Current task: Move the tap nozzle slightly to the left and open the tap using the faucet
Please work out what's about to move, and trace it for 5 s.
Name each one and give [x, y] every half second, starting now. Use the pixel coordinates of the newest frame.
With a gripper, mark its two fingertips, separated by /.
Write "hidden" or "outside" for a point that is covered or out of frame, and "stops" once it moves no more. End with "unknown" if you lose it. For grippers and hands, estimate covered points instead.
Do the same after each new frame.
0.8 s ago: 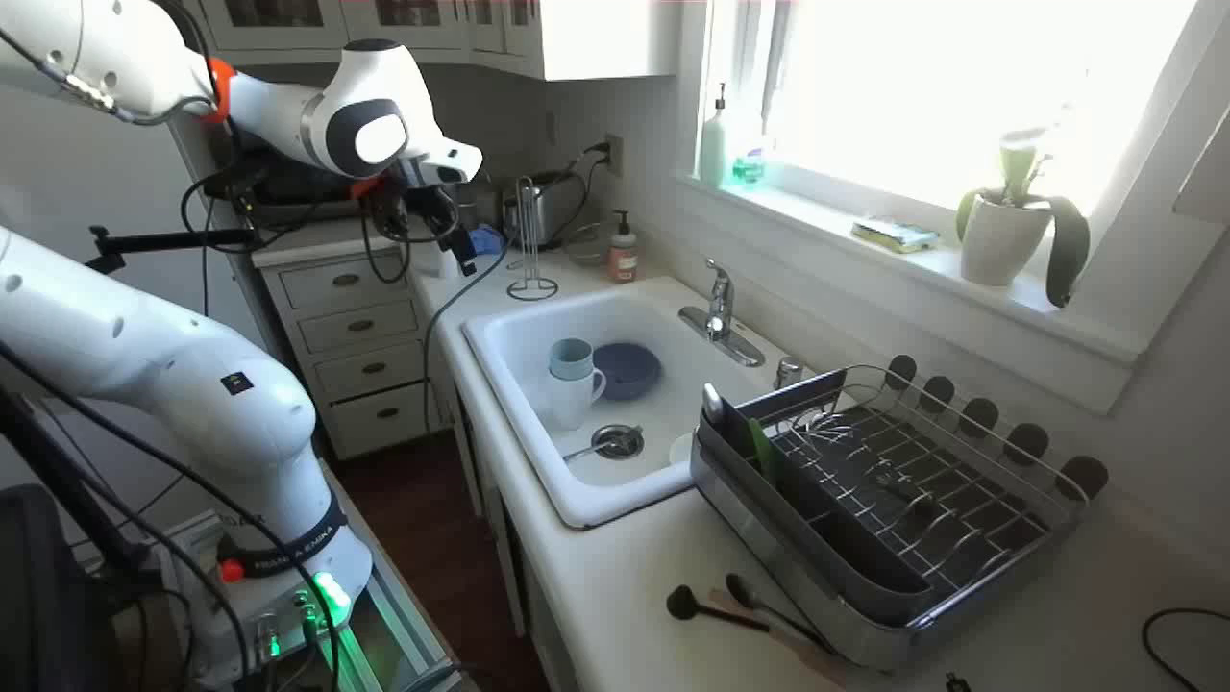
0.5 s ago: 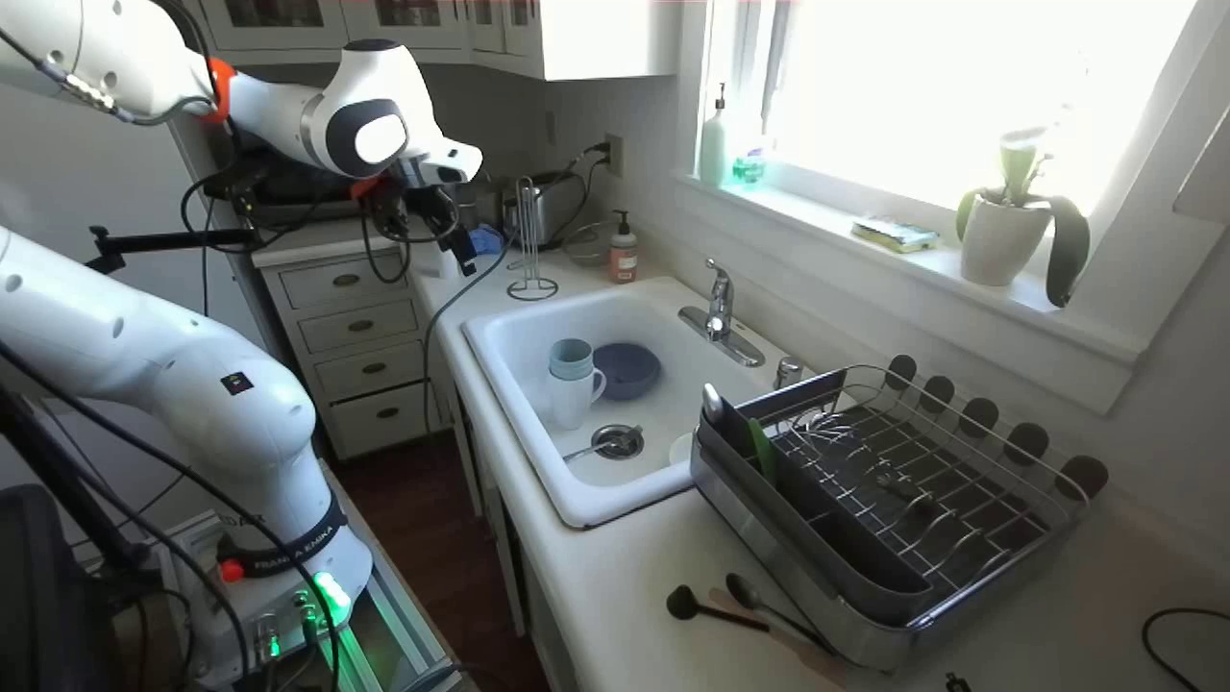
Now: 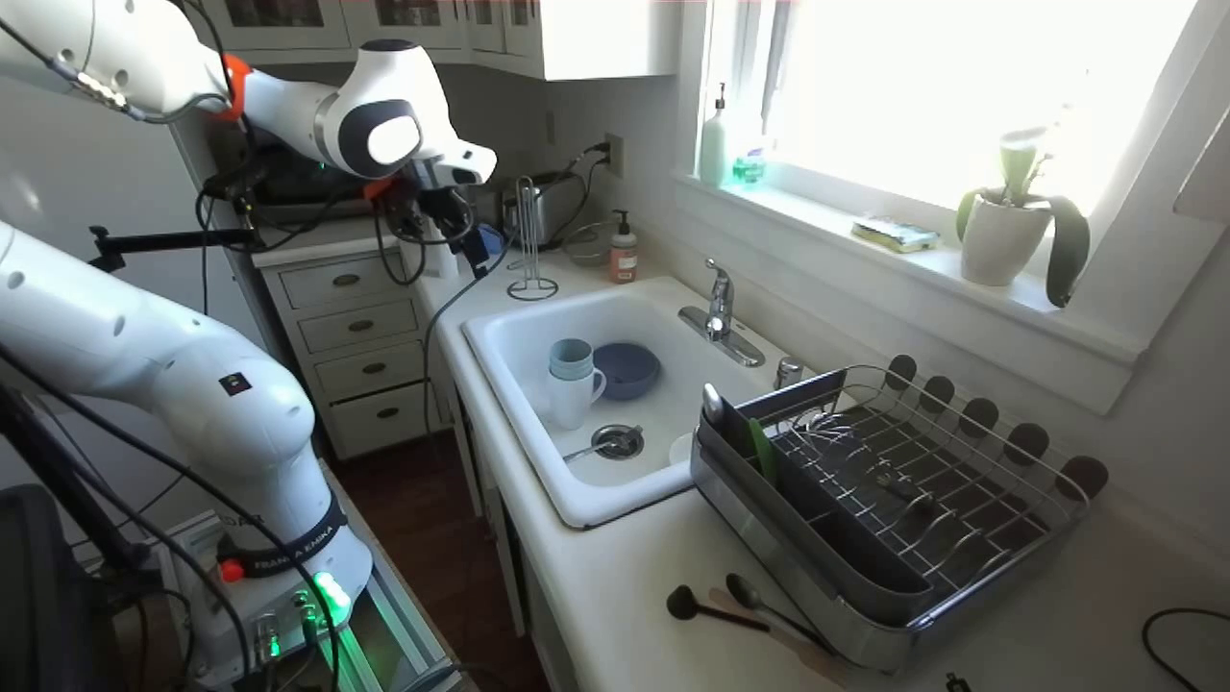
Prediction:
chrome tap nozzle: [715, 323] [715, 323] [715, 323] [715, 323] [715, 323] [715, 323] [714, 323] [713, 323] [697, 318] [680, 313] [670, 308]
gripper: [482, 275]/[460, 252] [568, 281]/[537, 263] [640, 292]/[598, 279] [649, 298]/[606, 284] [656, 299]/[610, 288] [695, 306]/[644, 301] [721, 318]/[668, 314] [722, 327]/[670, 321] [694, 325]/[647, 313] [658, 317]/[618, 297] [642, 310]/[609, 286]

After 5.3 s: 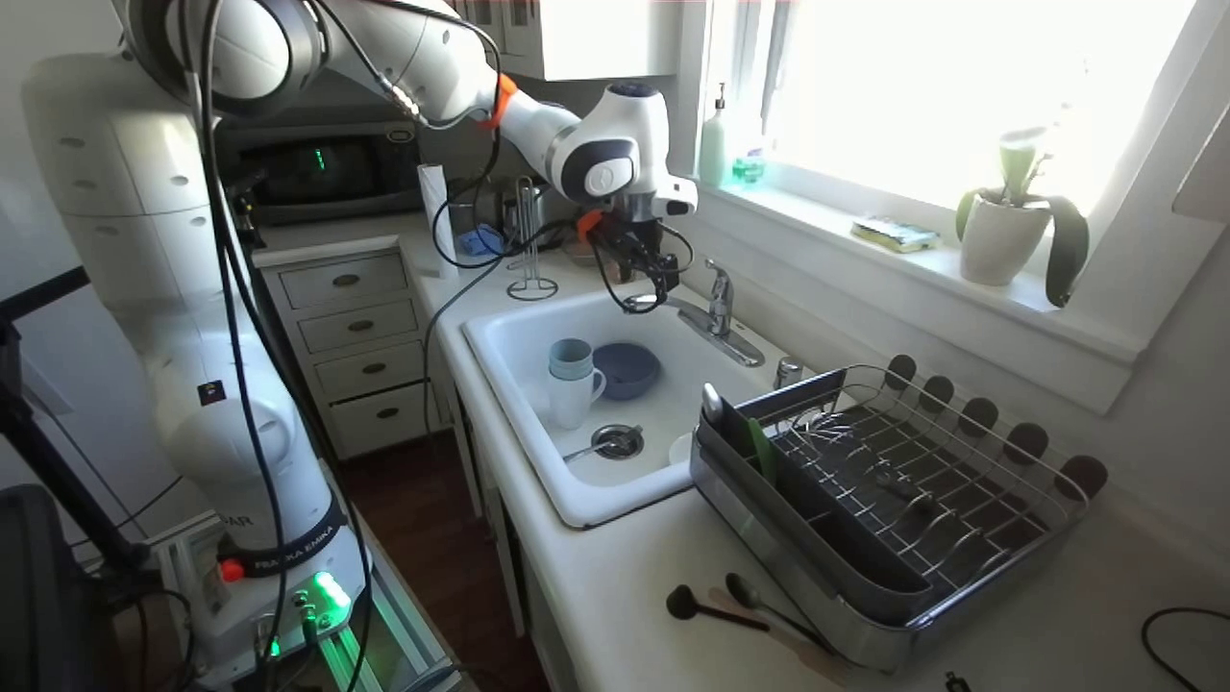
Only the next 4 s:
gripper: [661, 301]/[628, 281] [686, 281]/[657, 268] [697, 282]/[686, 278] [707, 277]/[707, 277] [711, 263]/[711, 263] [701, 281]/[701, 281] [654, 290]/[649, 287] [626, 262]/[603, 255] [619, 234]/[586, 226]

